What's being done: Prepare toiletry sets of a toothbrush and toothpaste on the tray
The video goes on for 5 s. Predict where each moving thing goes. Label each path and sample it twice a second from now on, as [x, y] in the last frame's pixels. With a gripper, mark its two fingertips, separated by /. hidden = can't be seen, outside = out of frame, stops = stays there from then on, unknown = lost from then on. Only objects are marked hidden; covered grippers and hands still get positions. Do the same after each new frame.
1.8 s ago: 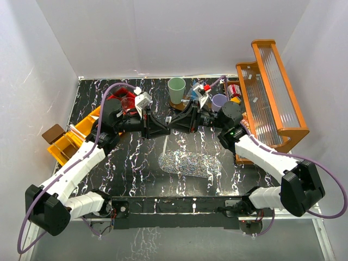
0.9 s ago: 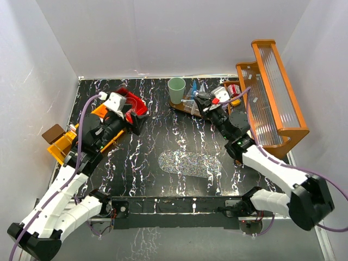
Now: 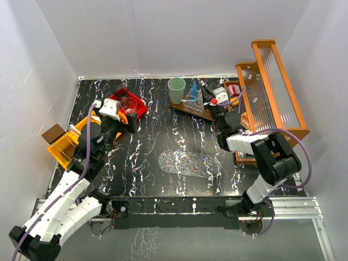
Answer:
robot's left gripper: [117, 106]/[137, 112] [117, 106]/[137, 112] [118, 106]/[137, 112] [117, 106]/[137, 111] [118, 106]/[138, 111] [118, 106]/[138, 111] [118, 106]/[137, 111] [118, 106]/[137, 111] [121, 110]/[140, 113] [122, 122]/[140, 121] [107, 111]/[126, 105]
robot's right gripper: [202, 85]/[203, 84] [202, 87]/[202, 87] [201, 89]/[202, 89] [202, 90]/[202, 89] [199, 95]/[200, 95] [200, 95]/[200, 95] [199, 100]/[201, 99] [198, 110]/[211, 103] [199, 115]/[215, 111] [214, 122]/[229, 122] [211, 128]/[227, 127]

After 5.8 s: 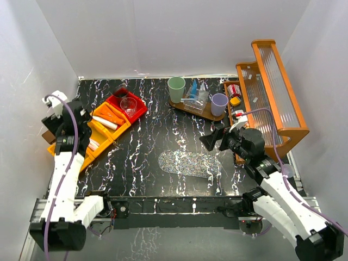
clear holder with brown wooden ends: [63, 144] [63, 144] [63, 145] [63, 145] [63, 145] [63, 145] [53, 138] [49, 113] [104, 105] [134, 114] [165, 123]
robot's left gripper: [58, 127]/[77, 114] [66, 135]/[74, 125] [67, 142]/[75, 132] [66, 143]/[73, 135] [61, 141]/[67, 135] [66, 138]/[67, 137] [62, 136]/[62, 135] [52, 107]/[53, 106] [117, 107]/[118, 108] [160, 122]/[161, 122] [175, 127]/[175, 128]
robot's right gripper: [200, 137]/[215, 133] [193, 143]/[206, 139] [190, 143]/[202, 140] [189, 142]/[200, 139] [189, 142]/[201, 139] [189, 142]/[201, 139] [190, 141]/[202, 137] [190, 139]/[203, 134] [198, 122]/[214, 120] [207, 119]/[226, 118] [212, 117]/[232, 117]

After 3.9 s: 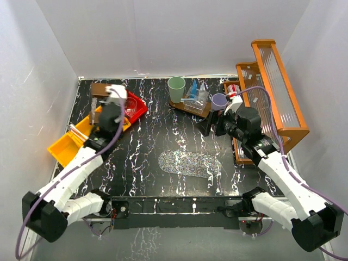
clear holder with brown wooden ends: [99, 103] [130, 112] [160, 121] [175, 128] [178, 132] [179, 132] [179, 132] [178, 134] [185, 140] [190, 143] [191, 145]
robot's left gripper: [106, 104]/[107, 104] [156, 120]/[157, 121] [174, 126]/[174, 126] [177, 130]/[179, 133] [178, 136]/[183, 145] [156, 134]/[170, 139] [155, 130]/[166, 129] [160, 128]/[164, 128] [165, 135]/[170, 135] [169, 139]/[174, 138] [171, 141]/[175, 140]
robot's right gripper: [196, 124]/[212, 121] [206, 118]/[225, 118] [212, 117]/[232, 117] [212, 119]/[232, 119] [212, 121]/[232, 121] [212, 122]/[231, 122] stops

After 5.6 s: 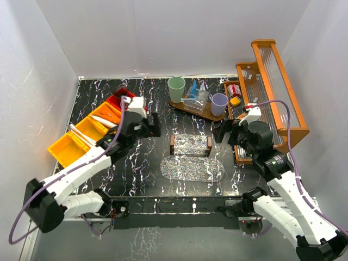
dark tinted glass cup: [121, 94] [121, 94] [121, 94] [121, 94] [120, 90] [121, 84] [133, 85] [165, 149] [171, 160] stops
robot's left gripper: [141, 123]/[161, 124] [102, 107]/[120, 102] [109, 91]/[116, 88] [112, 95]/[115, 94] [114, 94]/[115, 93] [109, 78]/[110, 77] [125, 81]/[126, 81] [163, 143]/[164, 144] [169, 152]/[170, 153] stops

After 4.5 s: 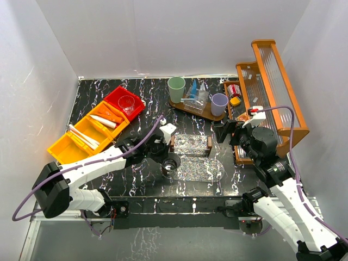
clear glass cup: [127, 105] [127, 105] [127, 105] hidden [127, 105] [127, 105] [126, 103] [122, 93] [153, 108] [199, 151] [211, 161]
robot's left gripper: [167, 156]/[168, 157] [168, 153]/[169, 154] [166, 153]/[169, 154] [147, 128]/[165, 135] [114, 98]/[126, 94] [114, 101]/[122, 101] [120, 102]/[121, 102] [115, 92]/[116, 92] [137, 96]/[138, 96] [194, 142]/[195, 143] [210, 158]/[211, 159]
robot's right gripper: [215, 127]/[234, 126] [215, 127]/[235, 126] [215, 127]/[235, 126] [215, 128]/[234, 127] [214, 130]/[233, 129] [212, 131]/[231, 130] [211, 131]/[230, 130] [212, 130]/[231, 129] [215, 127]/[233, 126] [233, 119]/[252, 118] [247, 120]/[268, 120]

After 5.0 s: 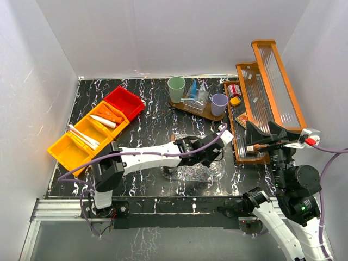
robot's left gripper: [210, 158]/[211, 158] [210, 160]/[210, 161] [209, 159]/[210, 159] [209, 156]/[212, 159] [199, 138]/[204, 142] [145, 105]/[165, 111] [84, 115]/[100, 103] [80, 113]/[88, 104] [85, 118]/[89, 111] [89, 119]/[91, 115] [90, 118]/[92, 116]
robot's right gripper: [248, 120]/[269, 120] [253, 121]/[275, 122] [253, 122]/[276, 123] [253, 122]/[276, 123] [252, 121]/[275, 122] [248, 119]/[271, 121] [248, 119]/[270, 121] [246, 120]/[268, 122] stops

